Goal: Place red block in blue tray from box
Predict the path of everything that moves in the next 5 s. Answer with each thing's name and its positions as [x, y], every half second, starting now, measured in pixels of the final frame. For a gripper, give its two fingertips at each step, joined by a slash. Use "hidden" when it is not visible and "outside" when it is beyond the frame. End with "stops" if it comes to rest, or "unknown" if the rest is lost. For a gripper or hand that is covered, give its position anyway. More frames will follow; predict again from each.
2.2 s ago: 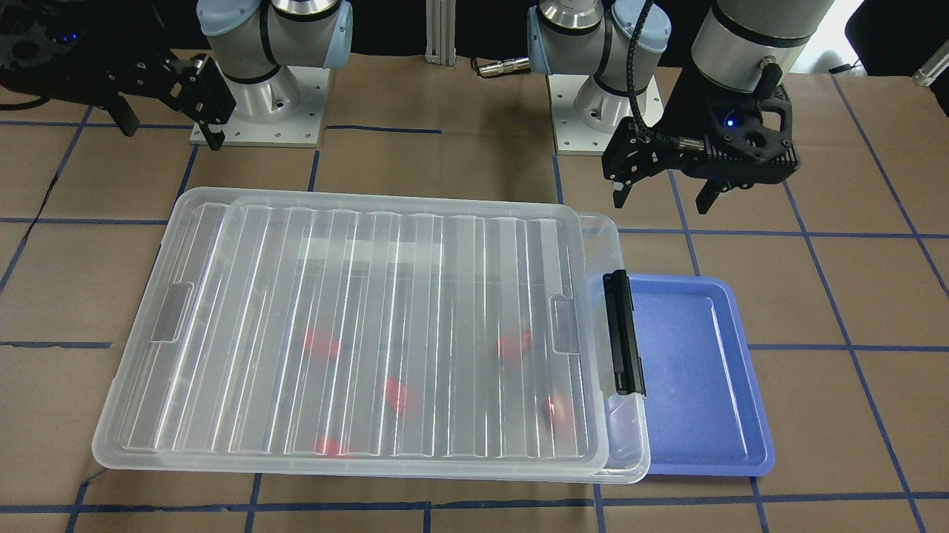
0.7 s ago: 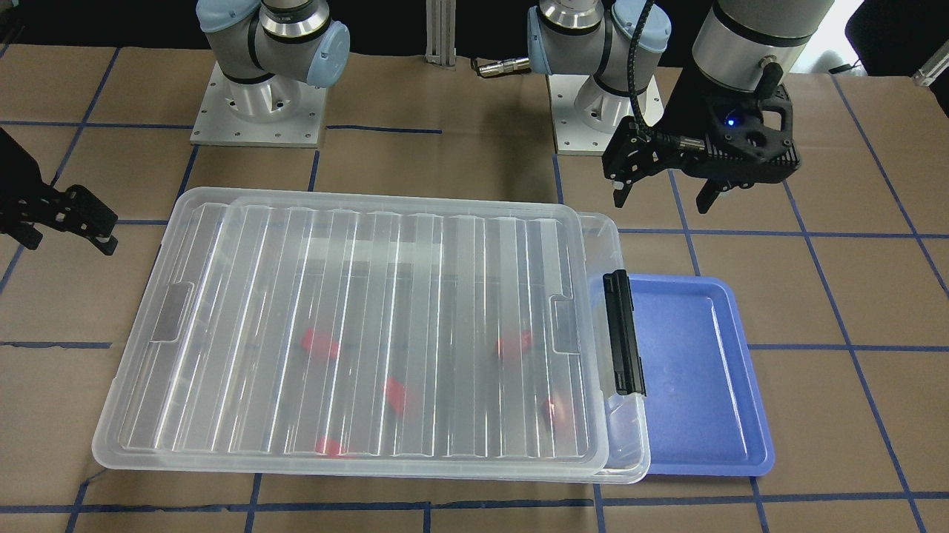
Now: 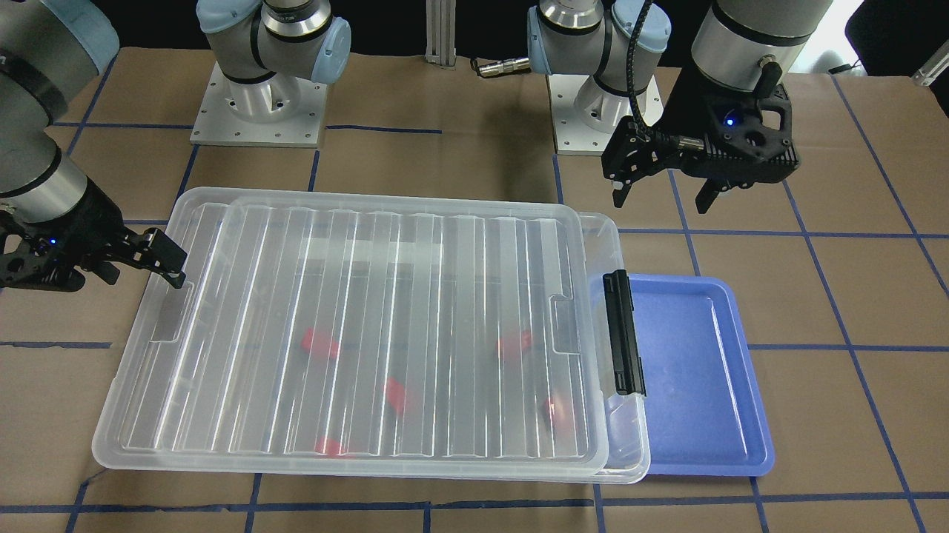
clear plastic box lid: [365, 330] [336, 329] [307, 329] [251, 323] [242, 322] stops
red block: [513, 345] [513, 345] [513, 345] [513, 345] [513, 345] [513, 345] [513, 345] [513, 345] [519, 344] [570, 331] [622, 319]
robot's left gripper: [695, 208]/[620, 202] [695, 208]/[620, 202] [694, 208]/[619, 203] [693, 209]/[618, 203] [685, 230]/[612, 209] [619, 294]/[565, 247] [549, 332]/[512, 285] [537, 354]/[506, 310] [529, 365]/[505, 322] [522, 359]/[510, 336] [551, 346]/[537, 327]
robot's right gripper: [179, 281]/[118, 277] [165, 293]/[99, 294] [113, 291]/[42, 294] [49, 279]/outside [15, 258]/outside [59, 207]/outside [215, 188]/[139, 171] [249, 194]/[171, 181] [235, 199]/[155, 189] [226, 200]/[147, 188] [226, 200]/[148, 188]

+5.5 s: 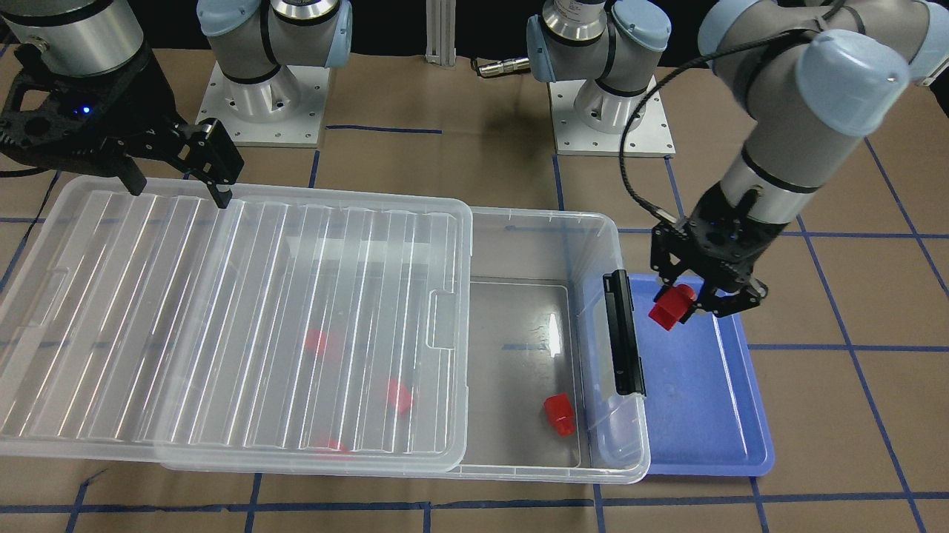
clear plastic box lid: [239, 321] [239, 321] [239, 321] [239, 321] [258, 323] [280, 325] [317, 327] [350, 329] stops
red block: [672, 306] [685, 325] [698, 344] [685, 360] [680, 365] stops
robot's left gripper: [676, 318]/[655, 301] [726, 329]/[711, 309] [700, 356]/[695, 336] [683, 373]/[679, 354] [693, 382]/[681, 341] [697, 339]/[672, 282] [686, 274]/[636, 227] [667, 216]/[596, 206] [672, 195]/[597, 197] [684, 186]/[608, 189] [684, 187]/[607, 190]
robot's right gripper: [221, 201]/[142, 189] [69, 213]/outside outside outside [14, 273]/outside [55, 277]/outside [109, 275]/[50, 269] [146, 274]/[86, 269] [155, 263]/[89, 258] [235, 234]/[165, 223] [249, 219]/[177, 206]

